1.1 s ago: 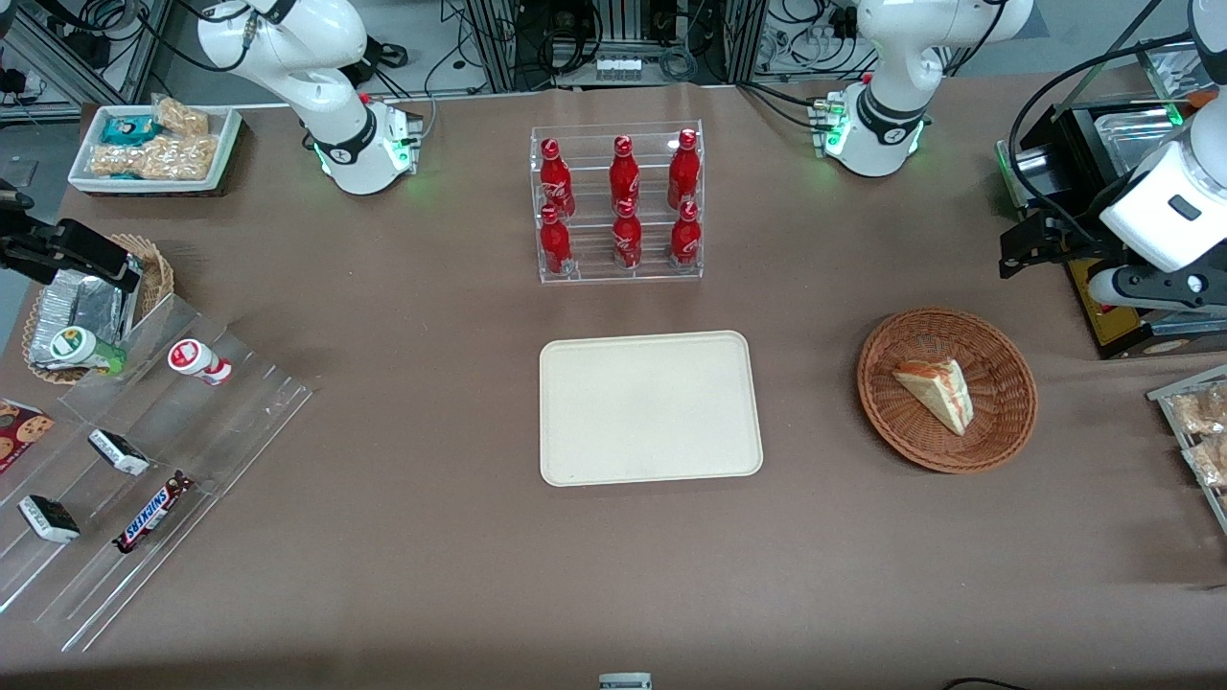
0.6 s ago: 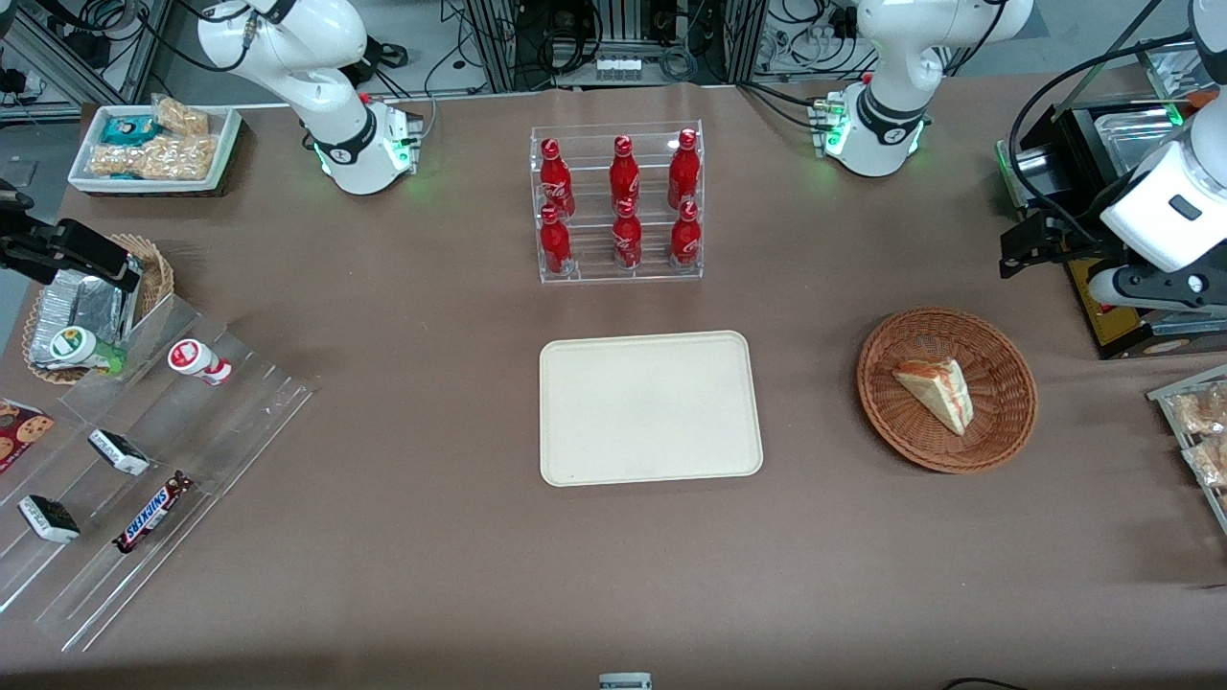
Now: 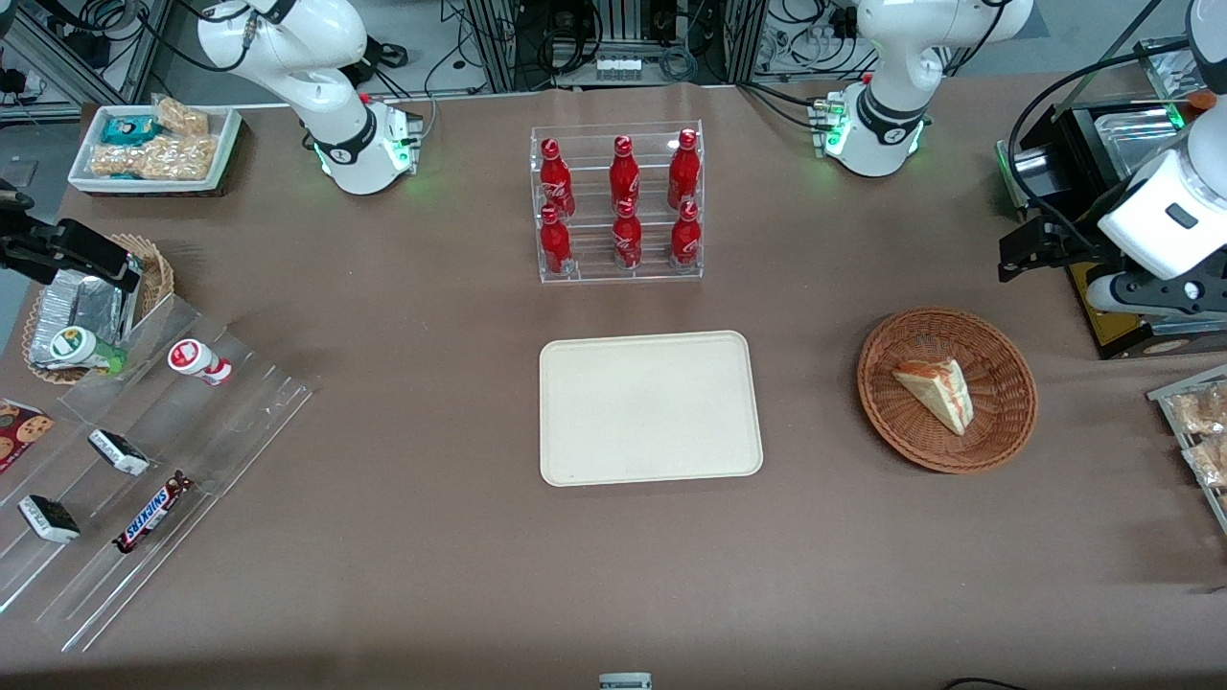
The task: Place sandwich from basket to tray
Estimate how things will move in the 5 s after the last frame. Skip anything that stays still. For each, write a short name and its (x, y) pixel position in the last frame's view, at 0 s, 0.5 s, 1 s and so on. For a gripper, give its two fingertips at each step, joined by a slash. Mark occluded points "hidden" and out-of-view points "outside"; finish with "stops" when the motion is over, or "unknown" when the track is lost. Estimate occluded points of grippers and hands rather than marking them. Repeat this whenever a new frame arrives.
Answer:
triangular sandwich: (936, 393) (936, 393) (936, 393) (936, 393) (931, 394) (916, 396) (901, 398) (849, 401) (765, 405) (681, 408) (643, 410)
gripper: (1004, 275)/(1085, 281) (1002, 302)/(1079, 305) (970, 344)/(1034, 342) (937, 372)/(988, 352) (931, 396)/(963, 358) (930, 395)/(951, 367) (932, 389)/(941, 377) (824, 385)/(831, 380) (703, 379)/(711, 376) (647, 387)/(655, 386) (643, 391)/(652, 390)

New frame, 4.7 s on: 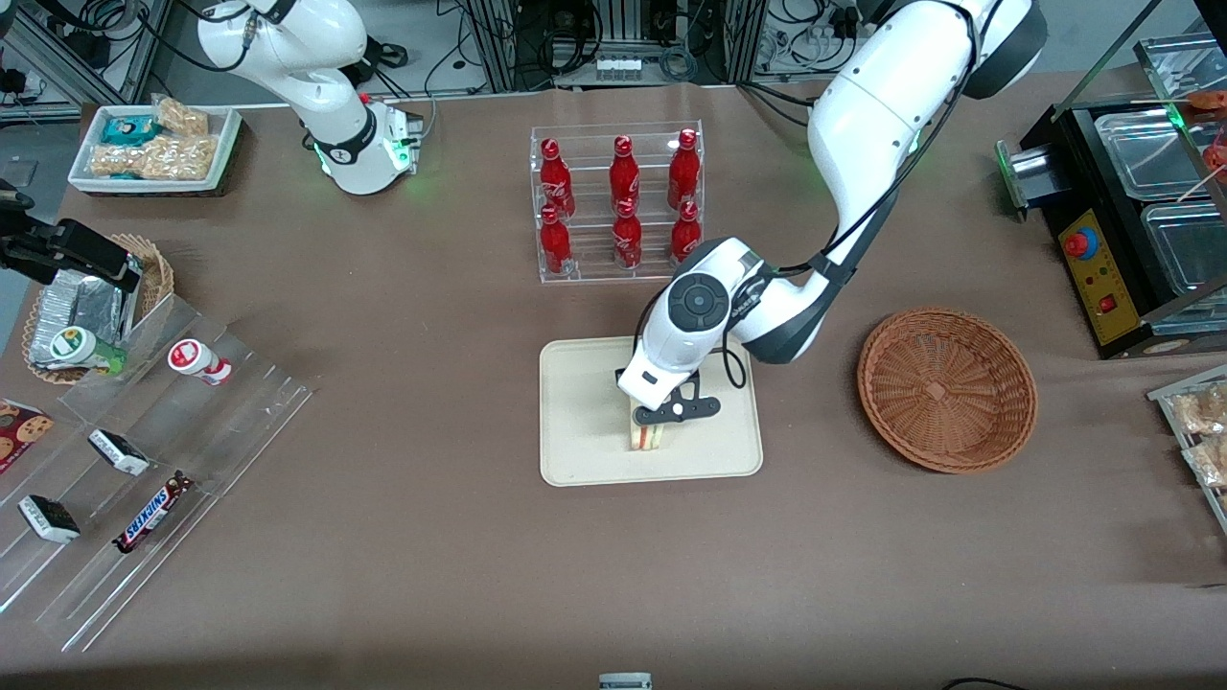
gripper: (644, 391)/(652, 390) (635, 395)/(656, 392) (640, 390)/(697, 380) (742, 399)/(802, 382) (799, 401)/(859, 380) (904, 375)/(971, 363) (1005, 297)/(1083, 299) (1049, 292)/(1129, 292) (1041, 291)/(1119, 293) (1036, 291)/(1113, 294) (1025, 290)/(1103, 294)

